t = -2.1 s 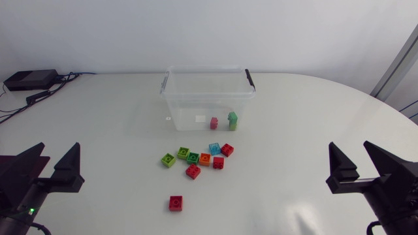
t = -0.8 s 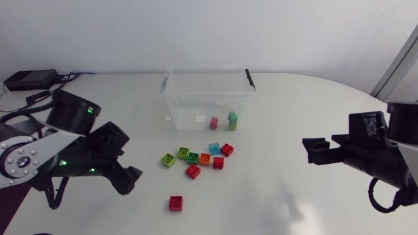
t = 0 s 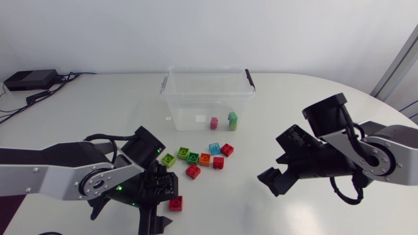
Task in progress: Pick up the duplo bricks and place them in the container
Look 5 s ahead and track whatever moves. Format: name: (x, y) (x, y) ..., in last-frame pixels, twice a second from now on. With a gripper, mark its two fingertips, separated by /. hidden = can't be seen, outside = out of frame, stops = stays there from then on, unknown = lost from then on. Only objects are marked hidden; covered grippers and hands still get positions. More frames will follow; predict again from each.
red duplo brick: (176, 203) (174, 200) (171, 186) (165, 136) (163, 109) (172, 104) (187, 106) (201, 114) stops
red duplo brick: (218, 163) (218, 163) (218, 163) (218, 163) (218, 160) (226, 141) (228, 106) (224, 76) (219, 93) (211, 107) (209, 110)
lime green duplo brick: (168, 160) (168, 160) (168, 160) (168, 160) (168, 160) (168, 160) (168, 160) (168, 160) (168, 160) (168, 160) (168, 140)
robot's left gripper: (171, 193)/(169, 226) (181, 203)/(180, 220) (174, 183)/(175, 195) (168, 135)/(171, 145) (163, 100)/(168, 109) (174, 71)/(181, 76) (162, 69)/(180, 80) (148, 115)/(163, 135) (157, 145)/(171, 163) (159, 146)/(174, 160) (164, 160)/(170, 167)
robot's right gripper: (257, 182)/(277, 165) (238, 182)/(256, 163) (222, 179)/(232, 155) (220, 177)/(227, 157) (216, 172)/(218, 166) (225, 156)/(227, 150) (229, 114)/(232, 109) (222, 77)/(227, 74) (219, 76)/(237, 66) (236, 110)/(257, 96) (235, 136)/(255, 120)

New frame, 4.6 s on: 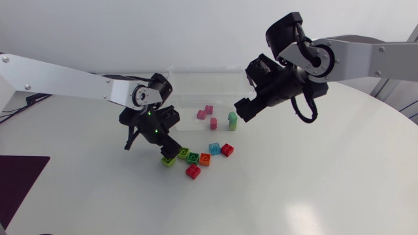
lime green duplo brick: (168, 160) (168, 135) (168, 110) (171, 97) (181, 101) (190, 106) (196, 108) stops
red duplo brick: (227, 149) (227, 149) (227, 149) (226, 139) (225, 112) (225, 85) (223, 75) (222, 91) (221, 106) hidden hidden
lime green duplo brick: (184, 153) (184, 153) (184, 153) (184, 153) (184, 153) (184, 153) (184, 153) (184, 153) (184, 153) (174, 136) (165, 119)
robot's left gripper: (161, 147)/(175, 160) (164, 161)/(169, 167) (162, 119)/(168, 124) (170, 83)/(177, 88) (181, 83)/(191, 88) (152, 66)/(174, 80) (168, 122)/(175, 149) (180, 137)/(178, 162) (186, 143)/(181, 165) (184, 157)/(182, 164) (168, 128)/(167, 137)
robot's right gripper: (236, 116)/(258, 102) (233, 142)/(253, 126) (224, 164)/(238, 148) (223, 159)/(232, 148) (230, 148)/(235, 142) (230, 93)/(237, 87) (221, 75)/(228, 71) (225, 83)/(245, 71) (228, 134)/(250, 120) (213, 154)/(233, 143) (207, 153)/(227, 146)

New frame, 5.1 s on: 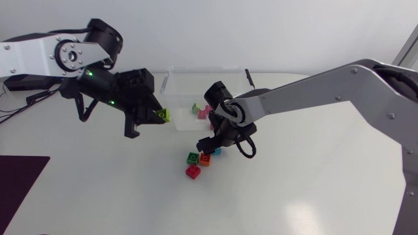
lime green duplo brick: (163, 116) (171, 114) (180, 112) (186, 111) stops
translucent blue duplo brick: (215, 149) (227, 129) (238, 108) (245, 93) (235, 102) (224, 111) (216, 118) (216, 118) hidden hidden hidden
dark green duplo brick: (193, 158) (193, 158) (193, 158) (193, 158) (193, 158) (193, 158) (192, 157) (185, 143) (174, 105) (166, 93) (179, 73)
orange duplo brick: (204, 159) (204, 159) (204, 159) (204, 159) (204, 159) (204, 159) (204, 159) (204, 159) (204, 159) (204, 159) (214, 146)
robot's left gripper: (164, 117)/(164, 126) (167, 74)/(171, 83) (184, 71)/(191, 79) (162, 65)/(180, 86) (171, 130)/(174, 159) (190, 140)/(187, 165) (195, 150)/(191, 168) (186, 142)/(185, 150) (174, 106)/(176, 115) (166, 95)/(168, 103) (180, 74)/(185, 80)
robot's right gripper: (208, 154)/(227, 147) (214, 153)/(225, 150) (226, 144)/(235, 142) (240, 84)/(249, 82) (219, 72)/(228, 70) (222, 74)/(246, 66) (234, 142)/(251, 122) (217, 177)/(223, 155) (210, 168)/(216, 149) (206, 167)/(210, 153) (211, 161)/(213, 153)

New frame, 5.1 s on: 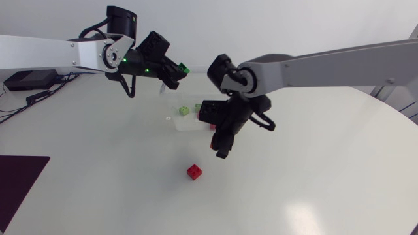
dark green duplo brick: (182, 69) (185, 124) (185, 124) hidden hidden hidden hidden (185, 124) stops
orange duplo brick: (216, 143) (223, 91) hidden hidden (230, 109) stops
red duplo brick: (194, 172) (194, 172) (194, 172) (194, 172) (193, 172) (192, 154) (191, 132) (190, 109) (196, 114) (202, 123) (202, 123)
robot's left gripper: (181, 71)/(187, 78) (161, 74)/(177, 94) (183, 136)/(183, 166) (193, 155)/(186, 181) (183, 164)/(196, 182) (188, 168)/(197, 177) (187, 125)/(194, 131) (191, 74)/(200, 78) (168, 64)/(191, 74) (127, 52)/(158, 63) (64, 63)/(107, 71)
robot's right gripper: (215, 152)/(217, 144) (220, 101)/(225, 93) (212, 75)/(219, 70) (219, 85)/(238, 71) (239, 102)/(261, 86) (261, 122)/(283, 105) (271, 166)/(291, 146) (288, 167)/(313, 149) (329, 149)/(367, 134) (334, 155)/(374, 144) (327, 154)/(366, 144)

